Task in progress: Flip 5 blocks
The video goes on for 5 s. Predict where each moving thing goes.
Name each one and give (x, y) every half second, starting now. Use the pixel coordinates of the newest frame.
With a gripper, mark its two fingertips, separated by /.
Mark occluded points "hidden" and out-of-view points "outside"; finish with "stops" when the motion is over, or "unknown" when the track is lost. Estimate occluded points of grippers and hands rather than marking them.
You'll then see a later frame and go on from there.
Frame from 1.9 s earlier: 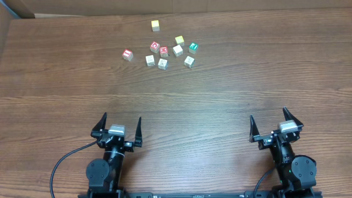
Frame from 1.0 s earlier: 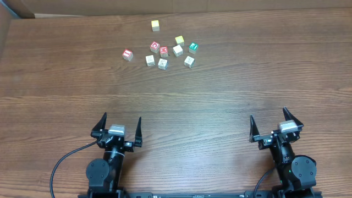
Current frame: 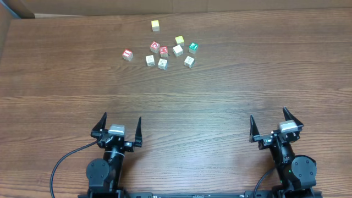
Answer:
robot's left gripper: (107, 114)/(137, 119) (107, 114)/(137, 119) (107, 114)/(137, 119) (107, 114)/(137, 119) (106, 114)/(136, 118) (112, 98)/(142, 106) (121, 74)/(149, 79) (136, 81)/(137, 81) (113, 82)/(141, 77) (122, 82)/(135, 80) (127, 93)/(128, 92)

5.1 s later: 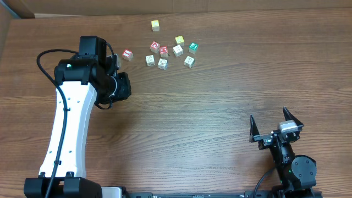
robot's left gripper: (125, 94)/(127, 94) (120, 94)/(130, 92) (119, 94)/(130, 91) (119, 94)/(131, 91) (118, 95)/(131, 91) (114, 96)/(135, 90) (111, 95)/(138, 87) (111, 94)/(138, 86) (117, 92)/(132, 88) (111, 94)/(138, 86) (111, 94)/(138, 86)
robot's right gripper: (251, 115)/(282, 108) (251, 115)/(282, 108) (251, 115)/(282, 108) (251, 115)/(282, 108) (251, 115)/(282, 108) (248, 116)/(278, 107) (259, 111)/(290, 103) (252, 77)/(284, 73) (229, 82)/(232, 82) (202, 82)/(225, 86) (199, 75)/(223, 81)

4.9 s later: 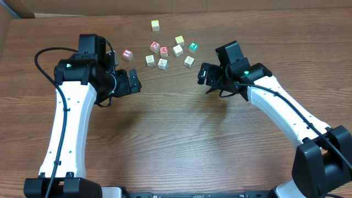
robot's right gripper: (199, 75)/(223, 81) (200, 74)/(224, 81) (200, 74)/(224, 81) (200, 74)/(224, 81) (200, 74)/(224, 81) (200, 71)/(220, 76) (206, 31)/(215, 34) (187, 44)/(199, 48) (183, 54)/(197, 58) (186, 58)/(196, 61) (192, 62)/(197, 64)

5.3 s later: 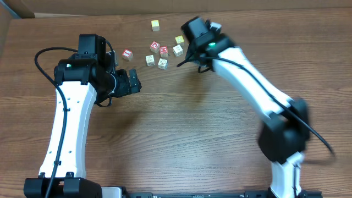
robot's right gripper: (198, 52)/(204, 54) (209, 56)/(217, 58) (183, 98)/(190, 99) (178, 117)/(184, 116) (177, 118)/(183, 117) (176, 118)/(188, 117) (174, 121)/(186, 121) (177, 119)/(185, 120) (179, 115)/(189, 117) (178, 115)/(191, 116) (179, 116)/(193, 116)

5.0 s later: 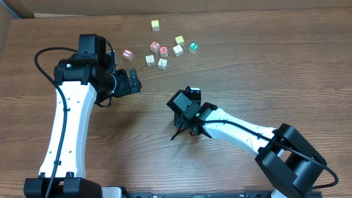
robot's right gripper: (179, 116)/(193, 116) (173, 114)/(187, 114) (172, 114)/(186, 114) (172, 116)/(186, 116) (172, 119)/(184, 118) (174, 120)/(184, 119) (174, 117)/(185, 117) (176, 118)/(185, 118) (176, 122)/(183, 121) (171, 125)/(186, 124) (173, 71)/(189, 73)

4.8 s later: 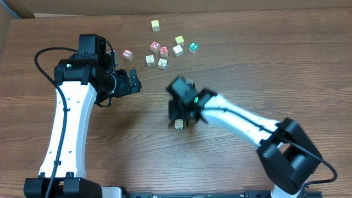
robot's right gripper: (171, 107)/(187, 108) (181, 45)/(198, 48) (192, 42)/(207, 43) (190, 40)/(204, 41) (191, 49)/(200, 49) (194, 49)/(207, 50) (186, 29)/(202, 28) (187, 48)/(202, 47) (191, 49)/(199, 48) (193, 45)/(200, 45) (188, 35)/(203, 34)

